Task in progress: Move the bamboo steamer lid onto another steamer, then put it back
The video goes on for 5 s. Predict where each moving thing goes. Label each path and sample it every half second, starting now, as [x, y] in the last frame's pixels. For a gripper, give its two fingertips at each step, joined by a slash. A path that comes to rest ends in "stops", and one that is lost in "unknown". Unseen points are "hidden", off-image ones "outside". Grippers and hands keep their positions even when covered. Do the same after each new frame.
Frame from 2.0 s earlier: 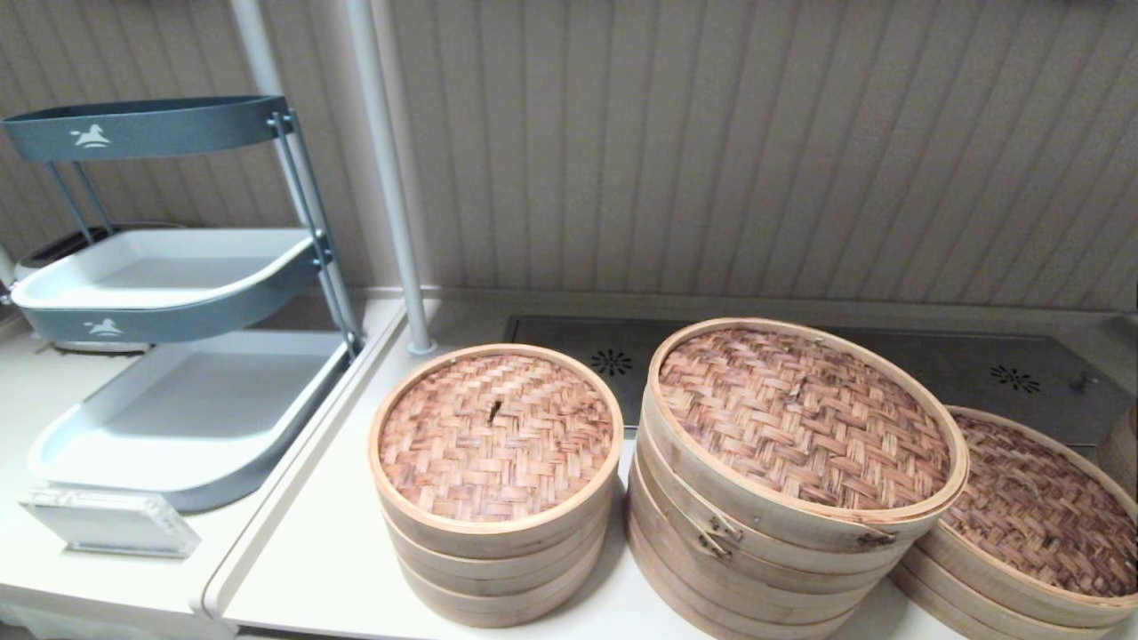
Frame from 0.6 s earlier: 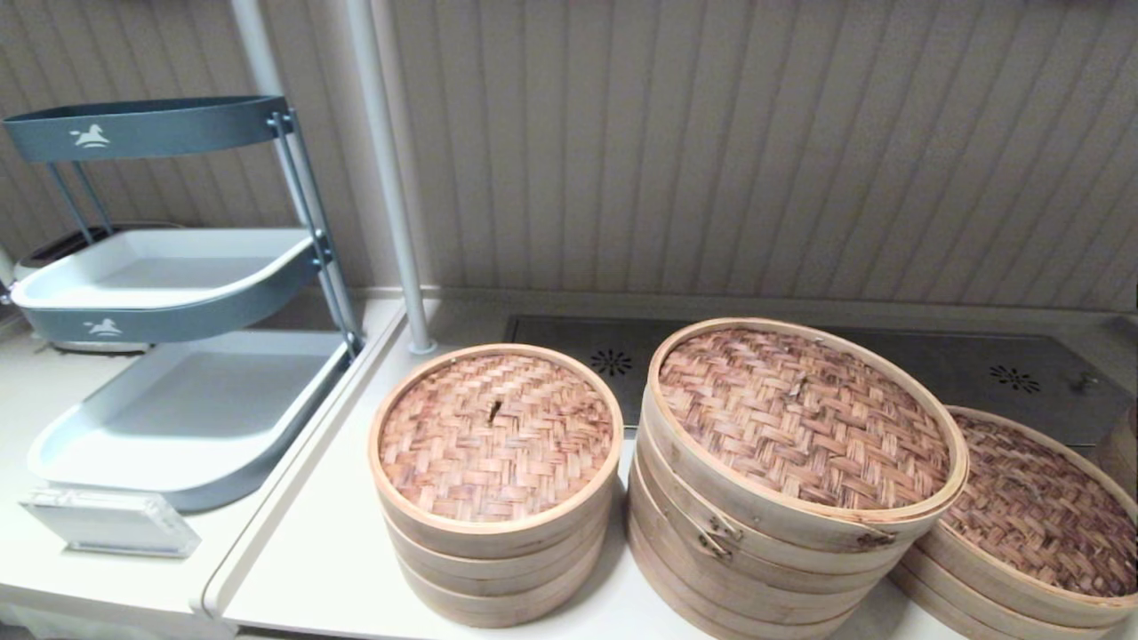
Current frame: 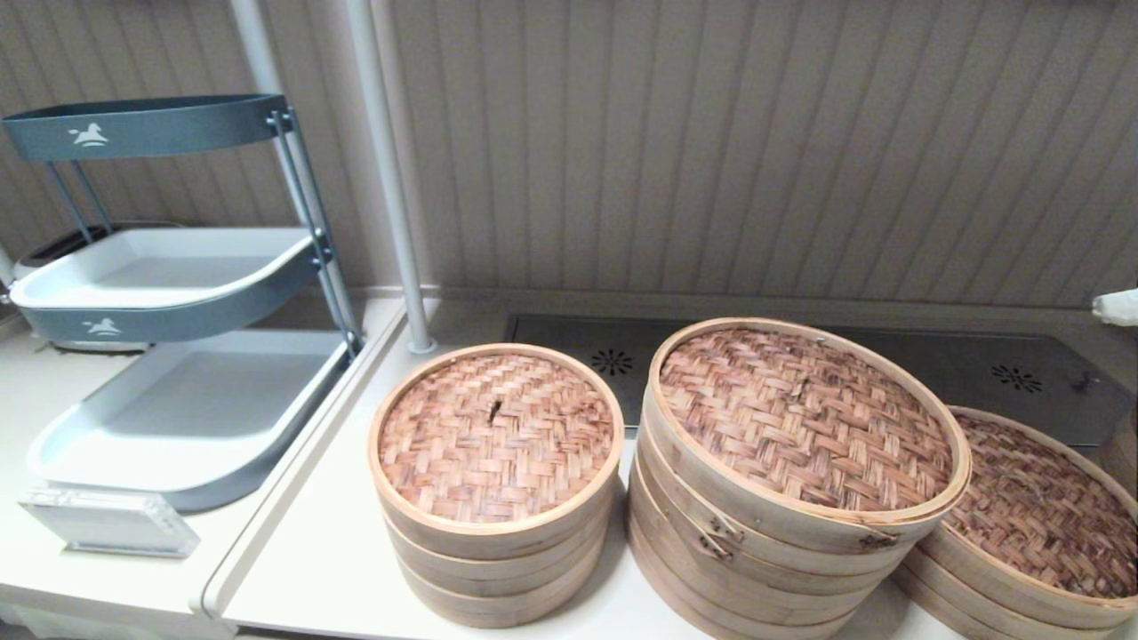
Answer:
robot's right gripper: [1084, 308]/[1088, 308] [946, 345]/[984, 349] [831, 374]/[910, 382] [765, 368]/[864, 371] [746, 377]/[849, 380] [752, 374]/[864, 381] [750, 373]/[867, 384] [741, 369]/[855, 381] [759, 375]/[835, 382] [788, 383]/[794, 383] [787, 378]/[793, 378]

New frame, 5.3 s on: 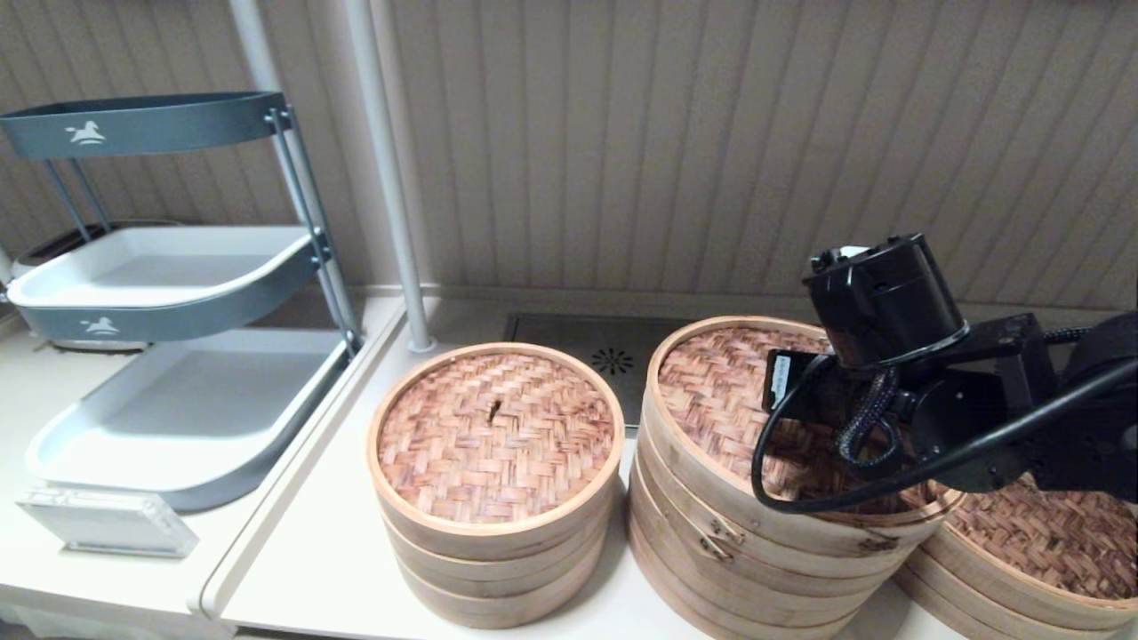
large woven bamboo steamer lid: [802, 430] [818, 425] [840, 418] [901, 409] [1001, 418] [1084, 435] [1131, 455] [1136, 479] [1130, 478] [1108, 481] [1081, 476]
robot's right gripper: [791, 373]/[796, 374] [801, 355]/[807, 356] [829, 341]/[835, 341] [891, 330]/[897, 331] [1003, 337]/[1009, 338] [1090, 357]/[1097, 359] outside outside outside [1122, 418]/[1128, 420] [1095, 415]/[1101, 417]

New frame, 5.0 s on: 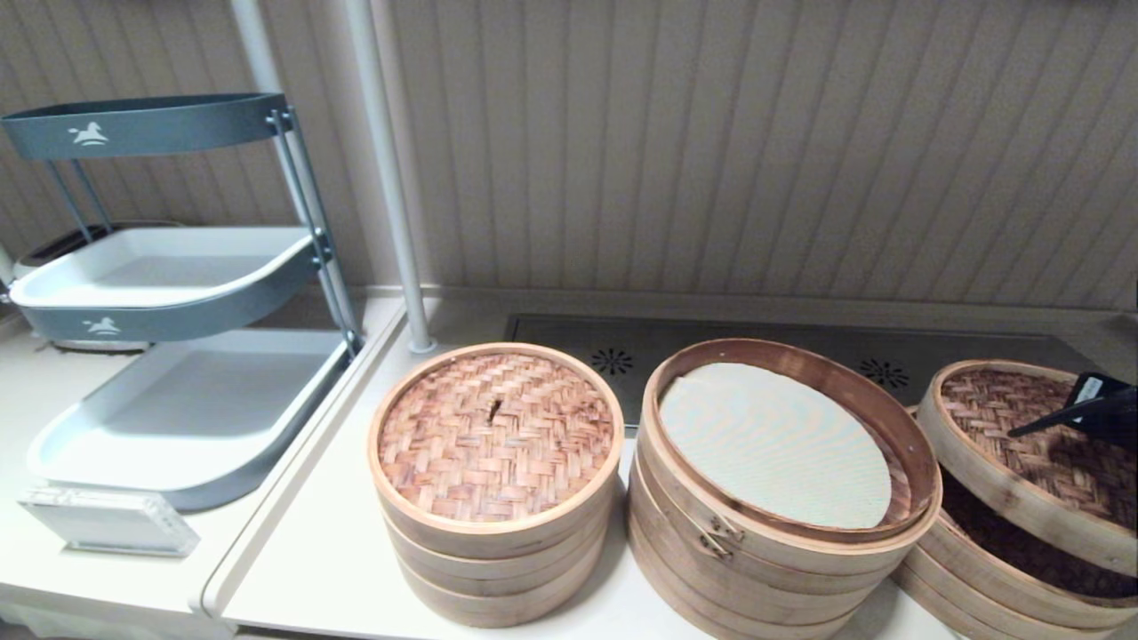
large woven bamboo steamer lid: [1081, 476] [1068, 480] [1054, 484] [1043, 487] stops
robot's right gripper: [1095, 415]/[1101, 417] [1073, 422]/[1079, 424] [1059, 430]/[1064, 432] [1033, 435]/[1037, 436] [1028, 447]/[1033, 448] [1032, 447]/[1037, 449] [1034, 448]/[1039, 450] [1034, 449]/[1039, 451] [1011, 439]/[1064, 457] [1010, 410]/[1108, 442] [1095, 381]/outside

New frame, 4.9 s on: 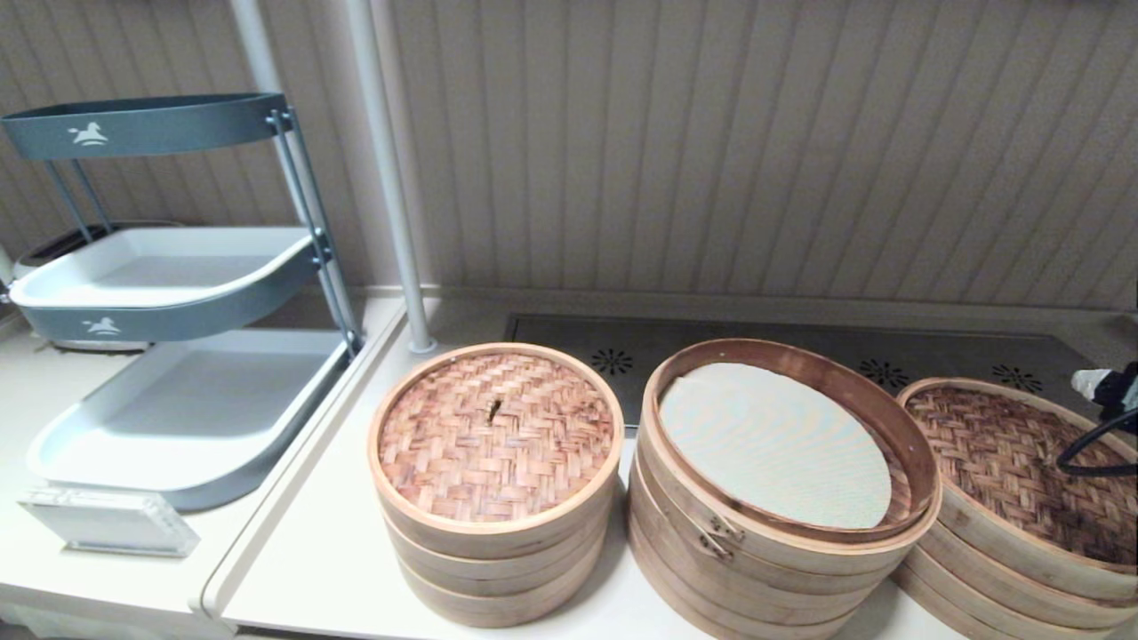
robot's right gripper: [1074, 380]/outside outside outside outside outside outside outside outside outside outside outside

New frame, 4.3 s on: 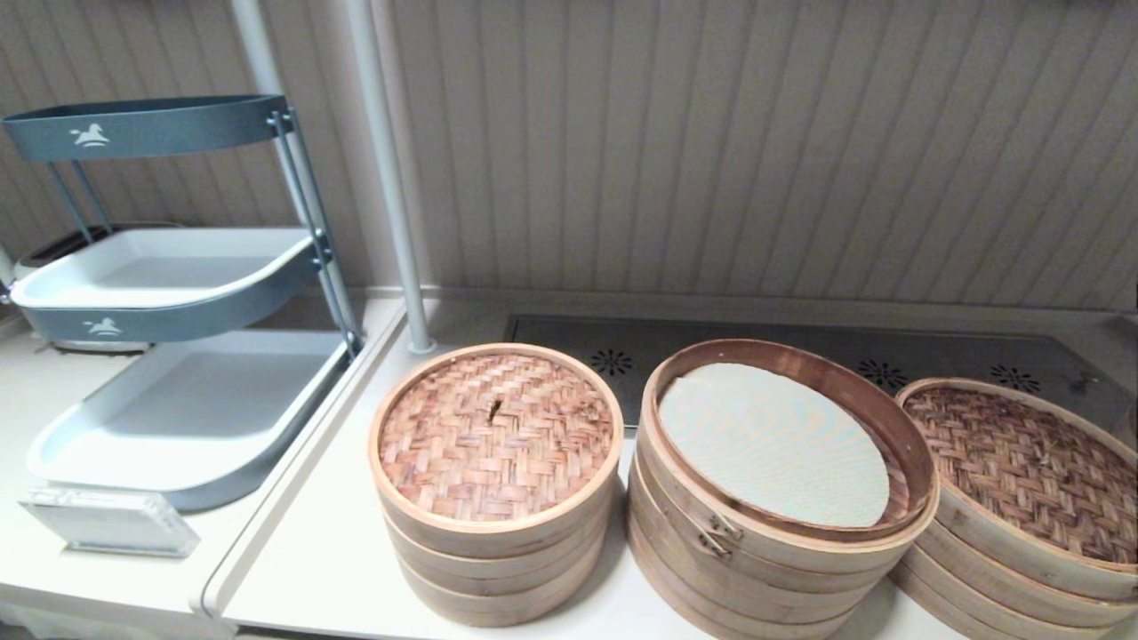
robot's right gripper: outside outside [1097, 423]/outside [1062, 437]/outside [1033, 449]/outside [1025, 449]/outside [1031, 450]/outside [1011, 433]/[1136, 474] [1001, 436]/[1125, 476] [1015, 443]/[1102, 471] [1041, 460]/[1045, 461]

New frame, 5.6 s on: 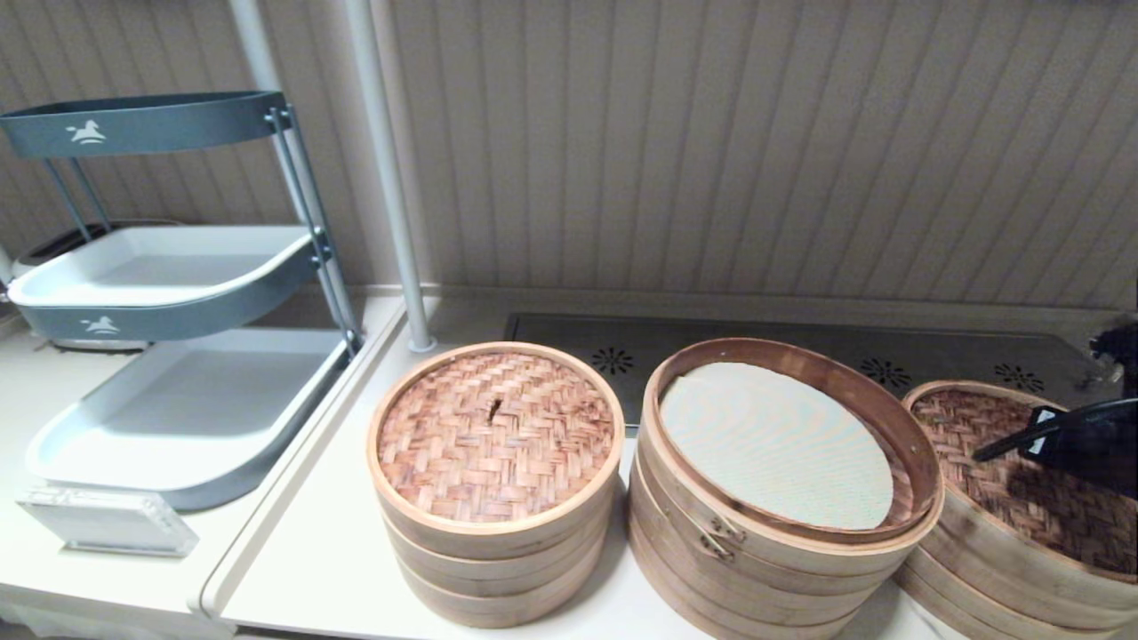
large woven bamboo steamer lid: [1049, 494] [1062, 474] [1076, 453] [1085, 419] [1094, 385] [1030, 367] [969, 373] [911, 383] [868, 397] [846, 415] [834, 420]
robot's right gripper: [1050, 451]/[1055, 453] [1065, 421]/[1069, 423] [1086, 392]/[1091, 394] [1114, 354]/[1119, 356] [1098, 317]/[1103, 318] [1016, 300]/[1021, 301] [943, 304]/[947, 305] [898, 312]/[902, 313] [850, 335]/[854, 336] [835, 349]/[839, 350] [830, 351]/[834, 351]

